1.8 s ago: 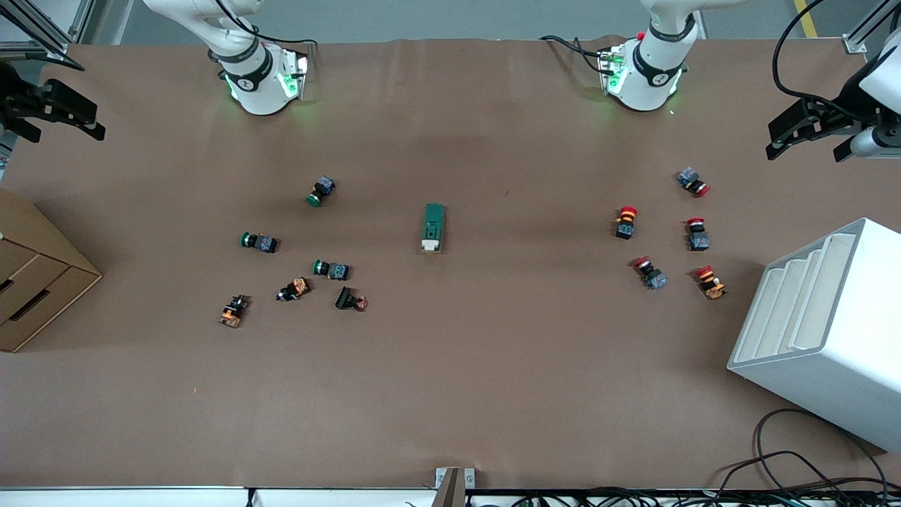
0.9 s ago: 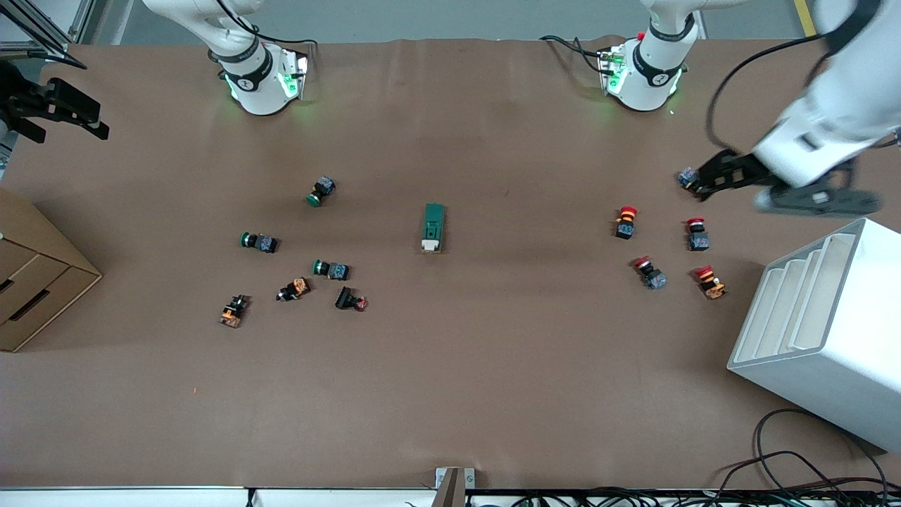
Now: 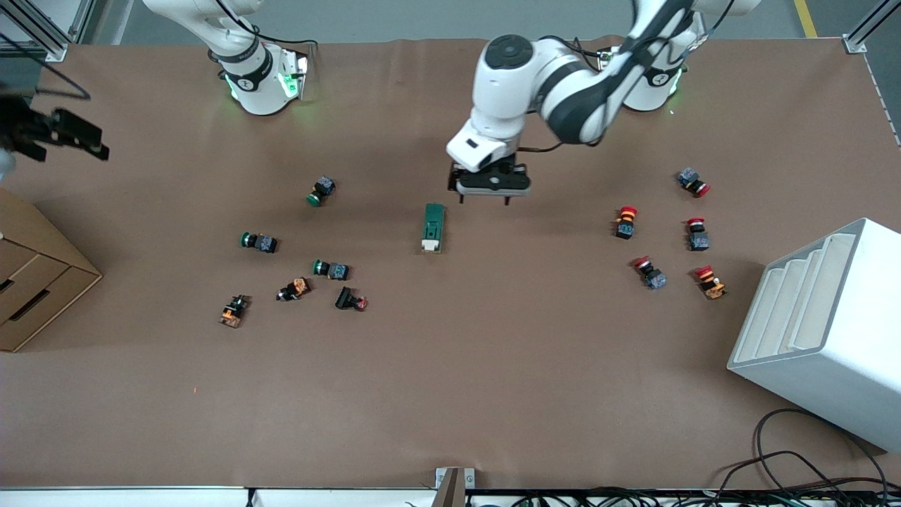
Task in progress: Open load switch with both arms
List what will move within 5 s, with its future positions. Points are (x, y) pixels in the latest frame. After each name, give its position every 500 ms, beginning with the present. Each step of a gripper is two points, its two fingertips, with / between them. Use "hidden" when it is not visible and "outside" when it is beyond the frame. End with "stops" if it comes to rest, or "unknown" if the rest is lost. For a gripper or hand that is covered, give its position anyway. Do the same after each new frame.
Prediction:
robot's left gripper: (460, 200)/(501, 202) (423, 199)/(459, 201) (416, 203)/(450, 207) (415, 203)/(448, 207) (416, 212)/(450, 215) stops
robot's right gripper: (48, 159)/(106, 158) (82, 213)/(135, 212) (183, 206)/(227, 226) (304, 202)/(330, 239) (383, 224)/(393, 263) (404, 223)/(412, 261) (425, 221)/(430, 257) (426, 213)/(431, 248) (421, 200)/(427, 235) (424, 189)/(431, 223) (424, 183)/(432, 218)

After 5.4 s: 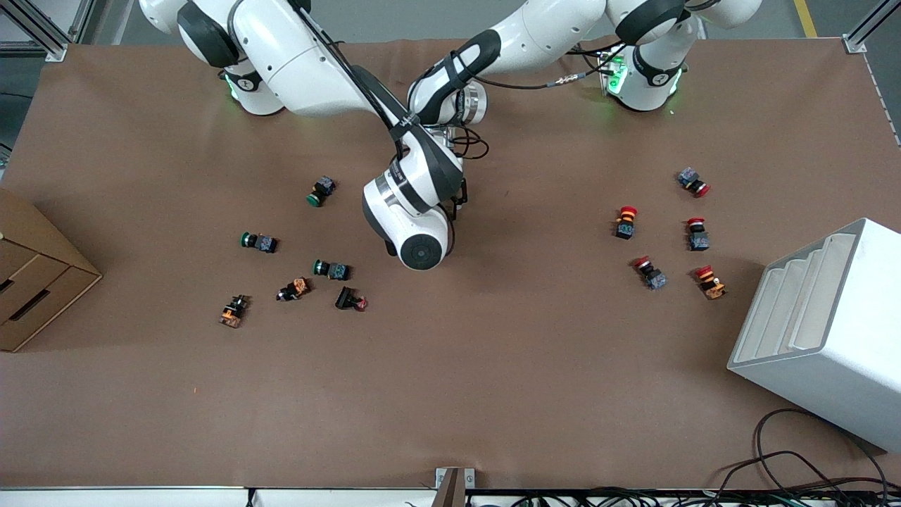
robot's left gripper: (419, 218)/(453, 219) (419, 218)/(453, 219) (418, 218)/(452, 220) (416, 219)/(450, 220) (413, 221)/(448, 221) (414, 221)/(448, 220) (414, 221)/(448, 221) (414, 222)/(448, 221) (414, 232)/(449, 231) (414, 241)/(451, 237) (415, 242)/(453, 238)
robot's right gripper: (424, 183)/(432, 217) (424, 183)/(432, 217) (425, 183)/(433, 217) (425, 183)/(433, 217) (425, 183)/(433, 218) (426, 192)/(436, 227) (377, 232)/(399, 263) (281, 272)/(320, 293) (158, 286)/(208, 287) (66, 256)/(122, 256) (58, 236)/(115, 236)

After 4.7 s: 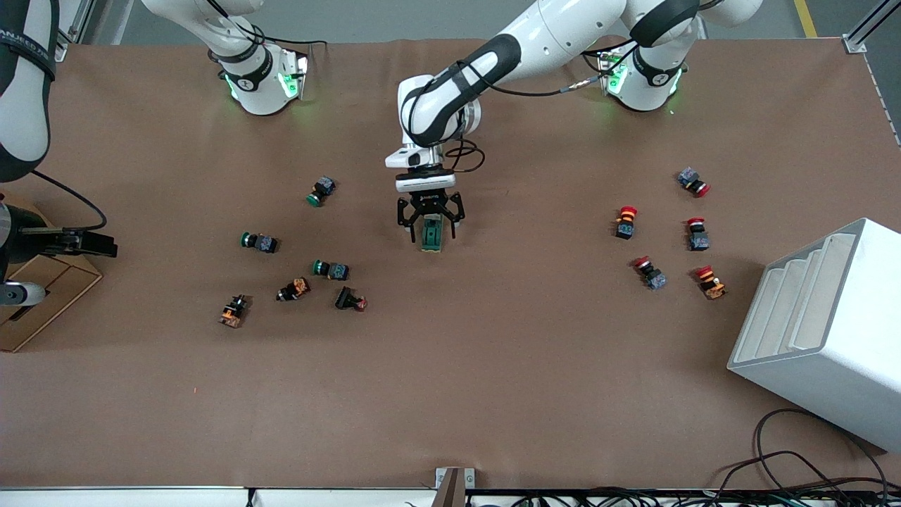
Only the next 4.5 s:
robot's left gripper: (415, 242)/(452, 238) (418, 247)/(456, 242) (423, 254)/(462, 249) (414, 244)/(454, 237) (453, 269)/(498, 258) (556, 294)/(609, 283) (650, 281)/(709, 274) (778, 219)/(843, 214) (783, 174)/(846, 172) (775, 150)/(837, 151)
robot's right gripper: (57, 251)/(114, 252) (71, 228)/(129, 226) (59, 214)/(117, 211) (59, 191)/(117, 188) (50, 149)/(108, 145) (41, 137)/(100, 134) (44, 141)/(104, 137) (50, 139)/(110, 135) (38, 135)/(100, 130) (35, 134)/(98, 130)

